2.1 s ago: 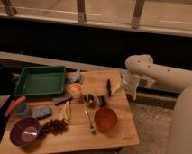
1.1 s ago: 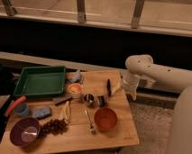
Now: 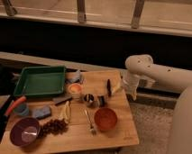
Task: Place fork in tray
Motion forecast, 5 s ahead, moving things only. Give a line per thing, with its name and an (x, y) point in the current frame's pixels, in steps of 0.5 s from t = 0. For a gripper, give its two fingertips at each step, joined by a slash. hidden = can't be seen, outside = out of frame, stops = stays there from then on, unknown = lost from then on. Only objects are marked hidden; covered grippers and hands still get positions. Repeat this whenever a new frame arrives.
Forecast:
robot's right gripper: (114, 94)/(134, 98) (102, 100)/(122, 98) (86, 116)/(106, 106) (72, 126)/(90, 111) (70, 127)/(88, 111) (69, 125)/(86, 110) (71, 125)/(87, 110) (78, 123)/(95, 111) (79, 123)/(96, 113) (80, 125)/(96, 115) (85, 123)/(92, 118)

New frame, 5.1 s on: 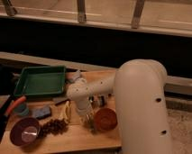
metal fork: (90, 123) (90, 123) (87, 118) (80, 109) (74, 95) (70, 81) (68, 71) (61, 66) (54, 64) (46, 64) (41, 68)
robot's right gripper: (86, 122)/(91, 119) (88, 120)/(89, 120) (87, 117)/(88, 116) (80, 108)/(81, 107) (71, 94)/(72, 93) (68, 74)/(70, 74) (68, 72)/(69, 71) (65, 70)/(66, 70) (53, 67)/(54, 67) (48, 65)/(49, 65) (43, 68)/(44, 67)

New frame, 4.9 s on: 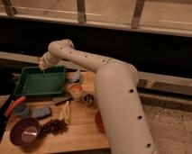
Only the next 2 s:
metal fork: (42, 68) (40, 67) (43, 70) (47, 74) (49, 79)
robot's right gripper: (44, 67)/(45, 67) (43, 68)/(44, 67) (44, 69)/(46, 69) (42, 73)/(54, 70) (40, 77)/(56, 73)

